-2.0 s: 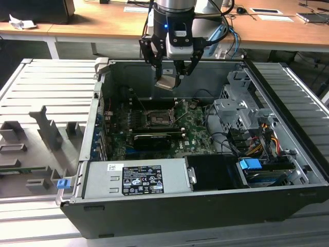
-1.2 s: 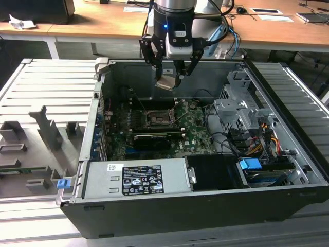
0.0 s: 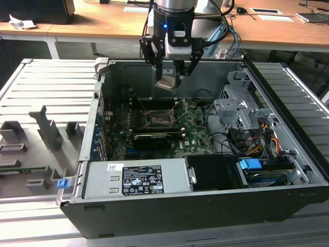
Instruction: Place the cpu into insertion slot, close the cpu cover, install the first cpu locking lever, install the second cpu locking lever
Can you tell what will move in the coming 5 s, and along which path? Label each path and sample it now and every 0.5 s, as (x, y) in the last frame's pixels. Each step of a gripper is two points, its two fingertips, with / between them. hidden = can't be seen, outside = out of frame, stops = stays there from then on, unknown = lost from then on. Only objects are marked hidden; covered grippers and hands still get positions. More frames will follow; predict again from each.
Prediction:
gripper: (176, 87)/(160, 82) (176, 87)/(160, 82) (176, 87)/(160, 82) (176, 88)/(161, 82) (177, 90)/(163, 82) (177, 90)/(164, 82) (177, 91)/(164, 82) (176, 91)/(165, 82) stops

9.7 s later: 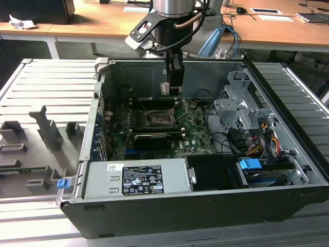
square silver CPU: (171, 89) (170, 90) (169, 92) (169, 93) (168, 93) (168, 94) (167, 95) (167, 95) (166, 95) (164, 95) (163, 96)
gripper: (174, 97)/(171, 85) (173, 98)/(172, 87) (172, 101)/(170, 90) (171, 102)/(169, 91) (171, 103)/(168, 91) (171, 103)/(168, 91) (170, 103)/(167, 92) (169, 103)/(167, 92) (168, 103)/(166, 92) (167, 104)/(165, 92) (165, 104)/(162, 93)

